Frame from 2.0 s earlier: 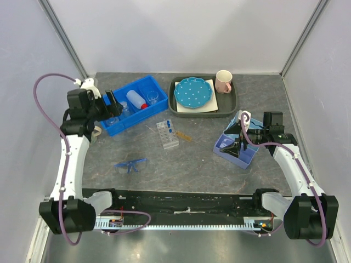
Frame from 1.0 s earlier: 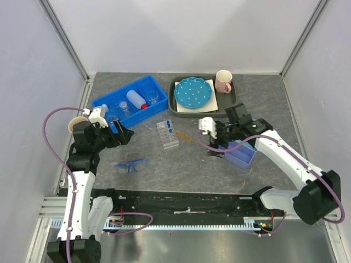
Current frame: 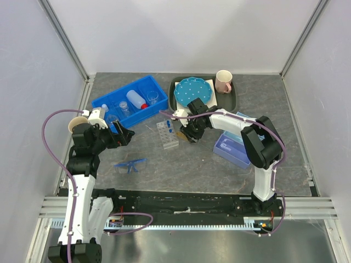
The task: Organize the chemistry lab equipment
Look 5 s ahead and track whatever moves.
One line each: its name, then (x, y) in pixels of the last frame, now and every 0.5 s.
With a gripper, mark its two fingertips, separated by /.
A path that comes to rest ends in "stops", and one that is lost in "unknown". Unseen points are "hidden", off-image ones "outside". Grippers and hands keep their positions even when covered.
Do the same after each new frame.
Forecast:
test tube brush with tan bristles: (191, 139) (190, 139) (196, 120) (223, 109) (258, 118) (255, 128) (254, 127) (251, 129) (251, 129) hidden hidden
robot's left gripper: (118, 134)/(133, 132) (118, 134)/(133, 132) (118, 134)/(133, 132) (118, 134)/(133, 132) (118, 134)/(133, 132) (118, 134)/(133, 132) (118, 134)/(133, 132) (118, 134)/(133, 132) (119, 136)/(134, 132) (121, 156)/(133, 144) (131, 168)/(146, 156)
robot's right gripper: (190, 142)/(192, 138) (192, 141)/(192, 141) (197, 124)/(197, 124) (223, 106)/(223, 106) (263, 122)/(263, 122) (260, 132)/(260, 132) (260, 131)/(260, 131) (255, 128)/(256, 126) (241, 126)/(243, 122) (230, 139)/(231, 135) (229, 140)/(231, 135)

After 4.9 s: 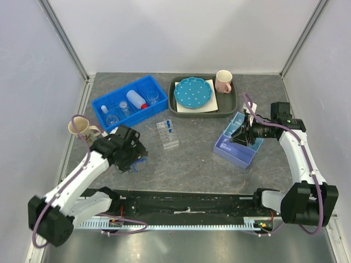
blue-framed safety glasses: (131, 165) (131, 165) (131, 165) (131, 165) (132, 165) (136, 159) (150, 152) (162, 147) (165, 150) (169, 148) (173, 146)
robot's left gripper: (130, 167)/(145, 155) (136, 169)/(145, 153) (120, 163)/(126, 148) (118, 166)/(124, 153) (123, 165)/(125, 159) (127, 158)/(127, 157) (143, 148)/(144, 148) (154, 143)/(154, 143) (164, 142)/(164, 142) (165, 140)/(165, 140) (168, 140)/(170, 139)
robot's right gripper: (229, 140)/(231, 135) (229, 140)/(231, 136) (229, 140)/(231, 136) (229, 141)/(231, 136) (229, 141)/(231, 136) (229, 141)/(231, 136) (218, 150)/(219, 140) (181, 157)/(182, 146) (173, 149)/(174, 146) (173, 151)/(176, 146) (178, 143)/(178, 143)

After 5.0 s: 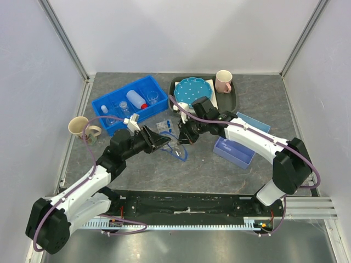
blue-framed safety glasses: (174, 146) (189, 135) (237, 125) (245, 131) (246, 133) (242, 138) stops
robot's left gripper: (168, 140)/(170, 138) (162, 134)/(169, 132) (138, 126)/(155, 130) (130, 135)/(148, 140) (129, 134)/(147, 140) (129, 134)/(147, 140) (129, 134)/(147, 140) (129, 135)/(147, 140) (130, 136)/(148, 141) (132, 136)/(150, 142) (133, 136)/(151, 142)
robot's right gripper: (178, 143)/(178, 142) (193, 131)/(193, 131) (241, 120)/(241, 120) (250, 126)/(250, 126) (251, 129)/(251, 129) (250, 133)/(251, 130) (260, 130)/(265, 123) (292, 162)/(295, 153) (287, 171)/(287, 162) (287, 171)/(286, 165) (287, 168)/(287, 166)

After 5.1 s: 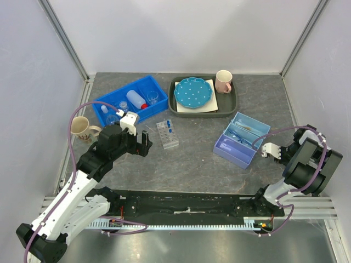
clear long-stemmed glass funnel: (287, 165) (287, 165) (294, 156) (295, 147) (259, 149) (226, 154) (220, 157) (220, 158) (221, 158) (218, 154) (219, 148)
robot's left gripper: (134, 136)/(151, 142) (135, 136)/(152, 143) (136, 137)/(153, 144) (140, 137)/(156, 145) (165, 141)/(173, 144) (186, 139)/(194, 138) (200, 140)/(210, 140) (206, 143)/(212, 144) (211, 144)/(212, 144) (208, 145)/(208, 145) (204, 133)/(204, 133)
robot's right gripper: (287, 168)/(287, 166) (287, 167)/(287, 166) (293, 161)/(293, 160) (298, 149)/(298, 149) (247, 142)/(247, 142) (217, 151)/(217, 151) (214, 154)/(214, 154) (215, 155)/(215, 154) (215, 155)/(215, 154) (219, 158)/(219, 148) (236, 143)/(241, 134)

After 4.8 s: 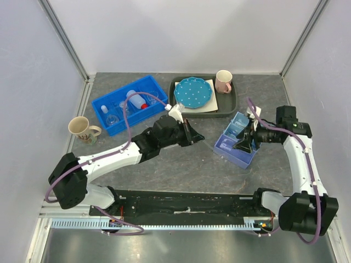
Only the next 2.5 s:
clear long-stemmed glass funnel: (216, 151) (228, 143) (234, 147) stops
robot's left gripper: (203, 137)/(204, 137) (215, 128)/(216, 128) (226, 133)/(226, 133) (219, 139)/(228, 138) (181, 123)/(197, 127) (128, 125)/(147, 128)
robot's right gripper: (232, 146)/(236, 137) (243, 138)/(249, 130) (244, 136)/(251, 128) (244, 136)/(251, 128) (244, 138)/(251, 130) (252, 125)/(269, 113)

